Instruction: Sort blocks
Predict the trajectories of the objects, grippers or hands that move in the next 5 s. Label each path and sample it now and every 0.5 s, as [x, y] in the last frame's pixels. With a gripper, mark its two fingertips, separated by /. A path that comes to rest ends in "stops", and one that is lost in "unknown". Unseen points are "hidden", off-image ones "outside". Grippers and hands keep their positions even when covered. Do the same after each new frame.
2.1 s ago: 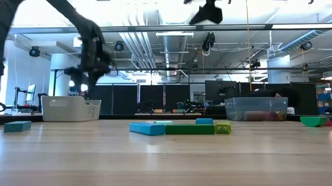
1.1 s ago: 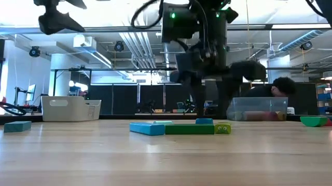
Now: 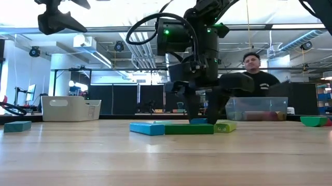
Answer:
small blue block: [199, 122] [189, 119] [152, 10] hidden hidden hidden hidden [72, 67] [71, 87] hidden hidden
left gripper: [87, 31]/[90, 8] [87, 15]/[88, 0] outside outside outside outside outside [71, 69]/[78, 71] [69, 88]/[77, 90] [70, 103]/[78, 105] [75, 106]/[84, 107]
right gripper: [192, 125]/[211, 126] [187, 122]/[197, 123] [150, 3]/[155, 15] outside outside outside outside outside outside outside outside

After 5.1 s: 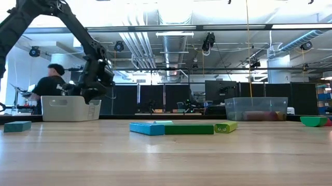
light teal block: [164, 125] [164, 125] [164, 125] [165, 125] [168, 125] [154, 69] hidden hidden hidden hidden [85, 32]
left gripper: [76, 106]/[86, 107] [77, 79]/[87, 77] [78, 60]/[77, 43] [55, 44]/[59, 44] [75, 36]/[70, 14] [73, 2]/[74, 0] outside outside outside outside [83, 34]/[89, 33]
right gripper: outside [153, 4]/[157, 24] [146, 67]/[163, 78] [156, 122]/[179, 123] [158, 127]/[179, 126] [145, 71]/[162, 72] outside outside outside outside outside

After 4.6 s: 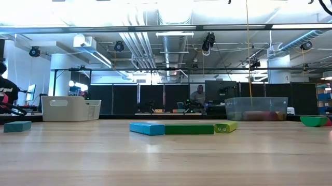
light teal block: hidden [85, 32] [76, 81] hidden hidden hidden hidden hidden hidden hidden hidden
green half-round block: [314, 121] [314, 121] [314, 121] [314, 121] [314, 121] [314, 121] [314, 121] [314, 121] [313, 121] [311, 121] [291, 109]
left gripper: outside [83, 34]/[89, 33] [71, 83]/[81, 85] [75, 96]/[85, 98] [79, 107]/[89, 108] [79, 107]/[90, 109] [84, 92]/[93, 93] [109, 60]/[115, 53] [115, 43]/[119, 33] [122, 38]/[125, 27] [130, 21]/[132, 8]
right gripper: outside outside outside outside outside outside [206, 16]/[209, 24] [268, 85]/[274, 81] [309, 114]/[316, 109] [313, 127]/[318, 119] [290, 114]/[296, 110]

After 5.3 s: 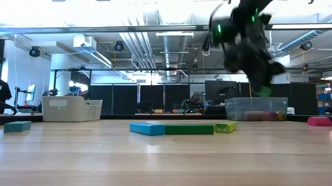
green half-round block: [263, 91] [180, 9] hidden hidden hidden hidden hidden [83, 24] [73, 74] hidden hidden
left gripper: outside outside outside outside outside outside outside [84, 27]/[92, 26] [70, 82]/[78, 82] [66, 101]/[75, 102] [68, 106]/[77, 107]
right gripper: [258, 95]/[268, 92] [182, 3]/[186, 17] outside outside outside outside outside outside outside outside outside

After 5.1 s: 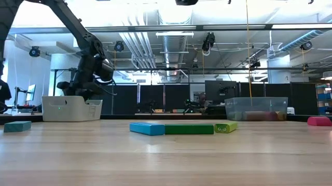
left gripper: [69, 106]/[77, 107] [74, 106]/[83, 107] [78, 107]/[87, 108] [82, 108]/[91, 109] [84, 106]/[93, 107] [84, 99]/[92, 100] [84, 92]/[91, 93] [105, 57]/[113, 51] [109, 28]/[110, 10] [104, 11]/[104, 0] outside
right gripper: outside outside outside outside outside outside [222, 37]/[240, 55] [293, 93]/[308, 89] [302, 111]/[316, 108] [318, 121]/[331, 115] [321, 126]/[331, 120]

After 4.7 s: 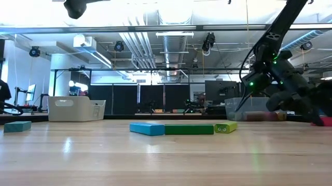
pink rounded block: [323, 121] [320, 121] [313, 121] hidden hidden hidden hidden hidden [110, 17] [75, 81] hidden
left gripper: [107, 0]/[106, 0] outside outside outside outside outside outside outside [109, 18]/[116, 17] [71, 82]/[80, 84] [72, 98]/[81, 100]
right gripper: [322, 126]/[331, 119] [320, 126]/[331, 120] [312, 126]/[324, 120] outside outside outside outside outside outside outside outside

